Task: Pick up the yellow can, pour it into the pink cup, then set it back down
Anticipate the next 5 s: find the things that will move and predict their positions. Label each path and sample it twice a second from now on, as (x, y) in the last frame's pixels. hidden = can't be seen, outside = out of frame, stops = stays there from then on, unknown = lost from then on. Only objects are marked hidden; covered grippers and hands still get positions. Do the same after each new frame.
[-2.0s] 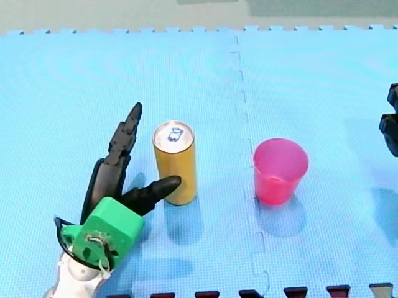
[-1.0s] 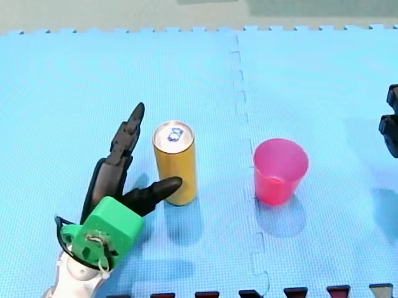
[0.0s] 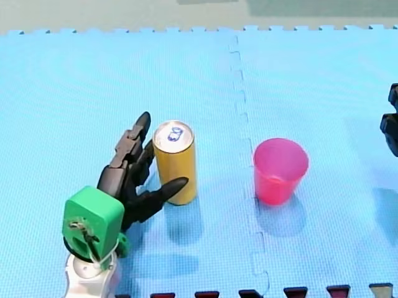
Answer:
yellow can: (176, 163) (177, 163) (185, 164) (186, 163) (183, 161) (190, 144) (202, 119) (218, 99) (229, 95) (238, 92) (248, 103)
robot's left hand: (170, 154) (185, 156) (195, 156) (203, 152) (198, 151) (195, 144) (213, 102) (232, 95) (241, 88) (244, 91) (255, 103)
robot's right hand: (390, 130) (391, 129) (391, 129) (391, 131) (392, 131) (389, 131) (383, 130) (380, 130) (378, 133) (375, 134) (374, 134)

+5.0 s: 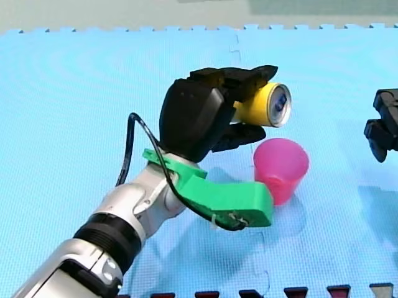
yellow can: (249, 104) (242, 98) (235, 94) (236, 93) (231, 99) (219, 102) (202, 126) (181, 149) (180, 160) (184, 163) (187, 167)
robot's left hand: (256, 102) (251, 97) (247, 95) (248, 95) (238, 96) (228, 98) (215, 121) (195, 141) (191, 150) (197, 152) (201, 157)
robot's right hand: (374, 134) (374, 135) (373, 135) (374, 135) (377, 135) (379, 134) (380, 135) (380, 136) (381, 135) (382, 134) (385, 133)

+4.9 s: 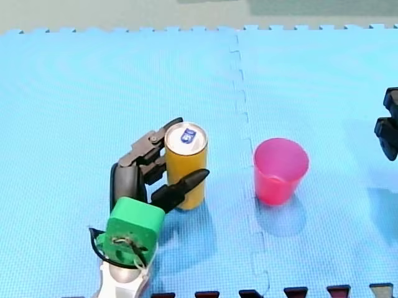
yellow can: (187, 166) (188, 170) (185, 171) (175, 168) stops
robot's left hand: (201, 155) (204, 163) (203, 169) (186, 156) (177, 153) (173, 153) (175, 156) (170, 157) (146, 168) (143, 169) (148, 168)

